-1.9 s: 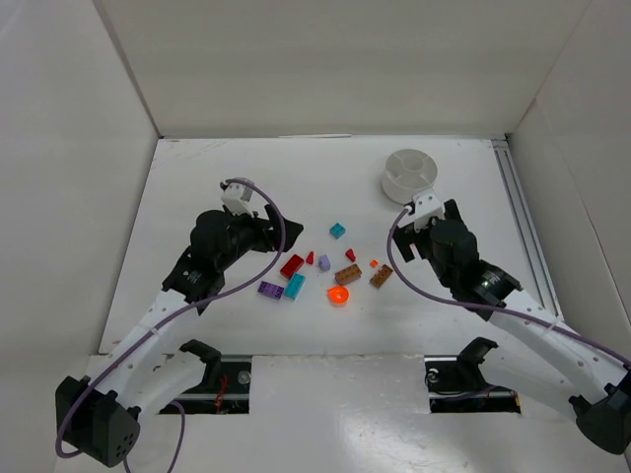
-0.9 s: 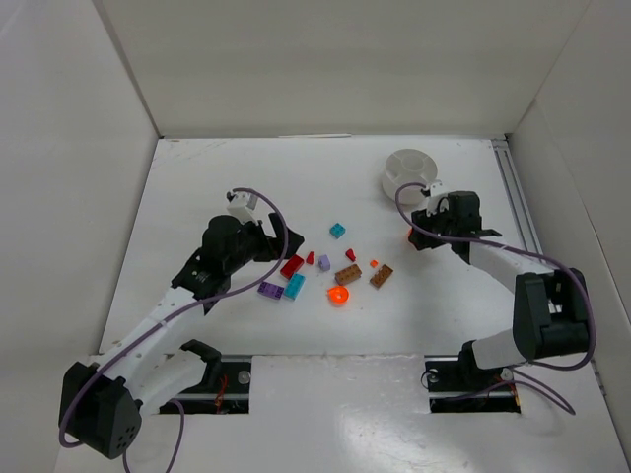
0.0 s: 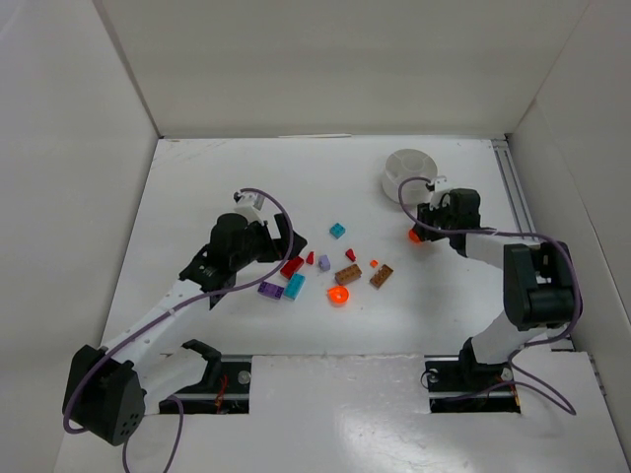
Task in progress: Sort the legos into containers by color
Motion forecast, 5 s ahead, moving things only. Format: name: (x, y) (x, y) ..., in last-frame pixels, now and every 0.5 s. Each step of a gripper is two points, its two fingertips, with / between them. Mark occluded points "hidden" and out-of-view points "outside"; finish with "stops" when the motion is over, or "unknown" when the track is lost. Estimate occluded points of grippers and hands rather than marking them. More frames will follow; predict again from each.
orange round lego: (416, 236) (414, 233) (423, 219) (428, 191) (431, 173) hidden hidden (428, 179) stops
orange round lego: (338, 295) (338, 295) (338, 295) (338, 295) (338, 295) (338, 295) (338, 295) (338, 295) (344, 285) (370, 247) (403, 189)
robot's left gripper: (276, 241)/(305, 241) (275, 239)/(304, 239) (274, 239)/(303, 238) (277, 238)/(306, 236) (286, 243)/(316, 243) (309, 261)/(339, 266) (322, 281)/(351, 287) (320, 294)/(336, 294) (332, 291)/(337, 290) (342, 285)/(344, 285) (398, 176)/(400, 176)
robot's right gripper: (413, 228)/(423, 226) (417, 227)/(418, 227) (429, 210)/(429, 210) (452, 152)/(452, 152) (436, 160)/(436, 160) (433, 160)/(436, 159) (432, 170)/(454, 162) (444, 196)/(470, 190) (444, 200)/(472, 194) (456, 209)/(486, 203) (471, 226)/(513, 226)

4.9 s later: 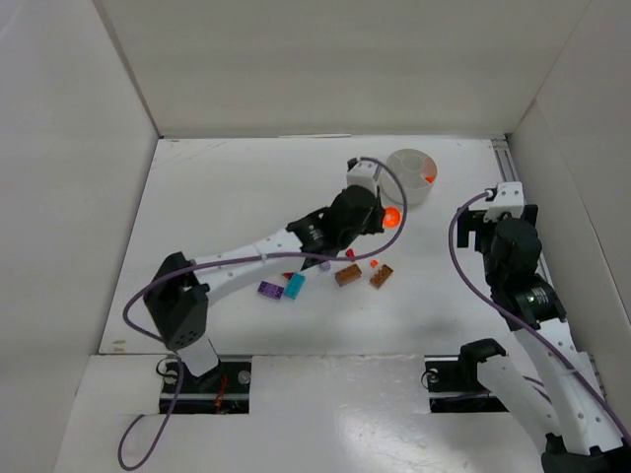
orange round lego: (390, 217) (420, 149) (426, 145) (430, 148) (433, 153) (431, 167) (430, 172) stops
robot's left gripper: (380, 210)/(382, 211) (413, 140)/(415, 140) (418, 137)/(419, 137) (422, 144)/(423, 144) (423, 147)/(425, 148) (419, 150)/(426, 152) (405, 137)/(437, 145) (315, 143)/(351, 145) (281, 225)/(314, 225) (272, 232)/(305, 230) (270, 233)/(303, 230)
robot's right gripper: (468, 219)/(511, 217) (480, 241)/(522, 247) (484, 243)/(526, 250) (478, 247)/(519, 251) (478, 247)/(519, 250) (477, 247)/(518, 250) (475, 244)/(516, 244) (454, 217)/(490, 213) (433, 168)/(454, 167) (428, 172)/(444, 171) (435, 172)/(436, 172)

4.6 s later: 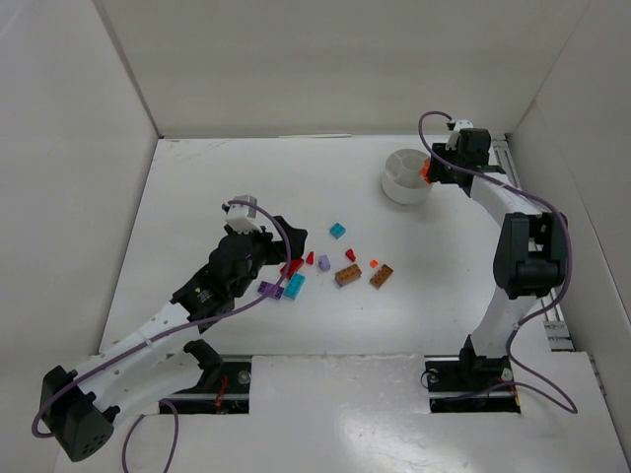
robot's left gripper: (272, 232)/(305, 230) (270, 234)/(303, 230) (269, 233)/(302, 230) (269, 234)/(302, 230) (269, 234)/(302, 230) (267, 233)/(300, 229) (264, 238)/(297, 232) (265, 262)/(296, 253) (263, 275)/(292, 264) stops
robot's right gripper: (428, 173)/(443, 173) (436, 171)/(436, 171) (439, 167)/(439, 167) (444, 151)/(444, 151) (440, 162)/(440, 162) (435, 171)/(439, 170) (427, 164)/(450, 157) (371, 254)/(387, 234) (366, 269)/(374, 258) (367, 266)/(375, 258) (373, 266)/(376, 263)

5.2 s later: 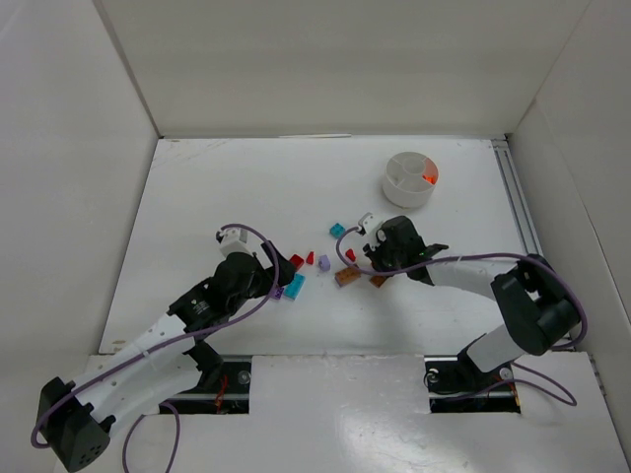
tiny orange lego: hidden (396, 223) (425, 177) (426, 163) hidden hidden hidden hidden hidden hidden hidden
robot's left gripper: (265, 277)/(294, 266) (265, 275)/(296, 266) (275, 264)/(307, 257) (285, 246)/(318, 243) (297, 239)/(328, 243) (320, 222)/(347, 233) (328, 227)/(341, 233) (337, 227)/(345, 232) (399, 162)/(407, 167) (411, 178)/(419, 183) (401, 172)/(424, 183)
robot's right gripper: (373, 266)/(376, 263) (388, 240)/(391, 237) (438, 169)/(442, 167) (431, 167)/(435, 165) (425, 168)/(445, 158) (430, 185)/(451, 173) (443, 194)/(466, 182) (458, 196)/(486, 184) (476, 221)/(517, 214) stops

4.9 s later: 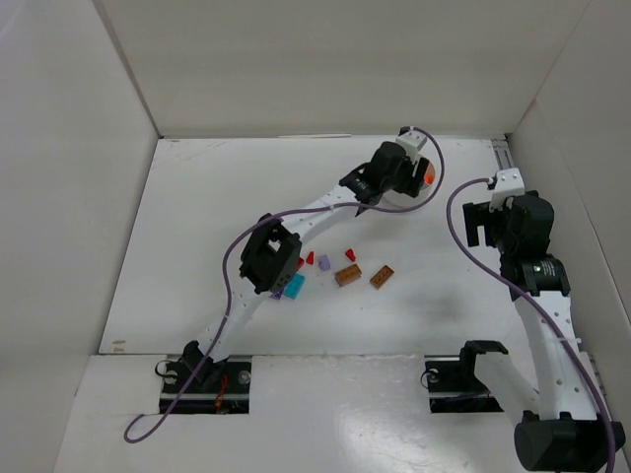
long teal lego brick: (294, 286) (294, 286) (294, 286) hidden hidden (294, 286) (294, 286) (296, 283) (341, 211) (391, 177) (411, 165)
robot's left gripper: (404, 172)/(422, 181) (366, 185)/(397, 198) (252, 261)/(284, 250) (231, 285)/(259, 263) (215, 272)/(239, 247) (213, 269)/(238, 245) (210, 267)/(235, 243) (209, 267)/(233, 242) (223, 256)/(250, 238) (236, 252)/(263, 238) (236, 252)/(264, 238)
robot's right gripper: (475, 222)/(515, 215) (451, 221)/(485, 203) (336, 299)/(327, 265) (308, 297)/(291, 273) (305, 301)/(287, 279) (303, 302)/(286, 284) (297, 296)/(287, 284) (298, 294)/(290, 285) (369, 187)/(374, 175) (403, 179)/(410, 170) (408, 170)/(416, 162)

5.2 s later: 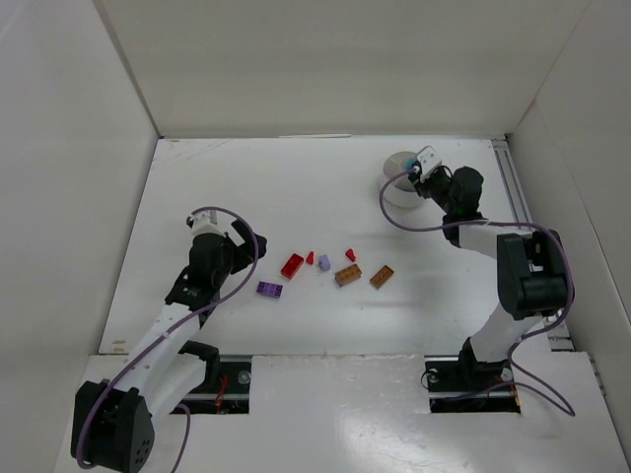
long teal lego brick: (412, 165) (411, 186) hidden (413, 188) stops
small lavender lego: (323, 262) (323, 262) (323, 262) (323, 262) hidden hidden hidden hidden hidden hidden (391, 181)
robot's left gripper: (236, 252)/(263, 239) (236, 253)/(263, 239) (239, 252)/(267, 240) (284, 264)/(314, 263) (306, 260)/(337, 257) (316, 262)/(333, 260) (322, 262)/(329, 261) (373, 177)/(380, 177) (384, 167)/(391, 167) (388, 163)/(401, 164) (362, 171)/(393, 173)
robot's right gripper: (408, 171)/(417, 163) (407, 173)/(420, 163) (399, 179)/(423, 159) (416, 205)/(446, 184) (438, 244)/(470, 227) (449, 252)/(482, 237) (450, 252)/(483, 237) (458, 249)/(494, 236) (461, 249)/(497, 238) (460, 250)/(495, 239) (445, 246)/(478, 229)

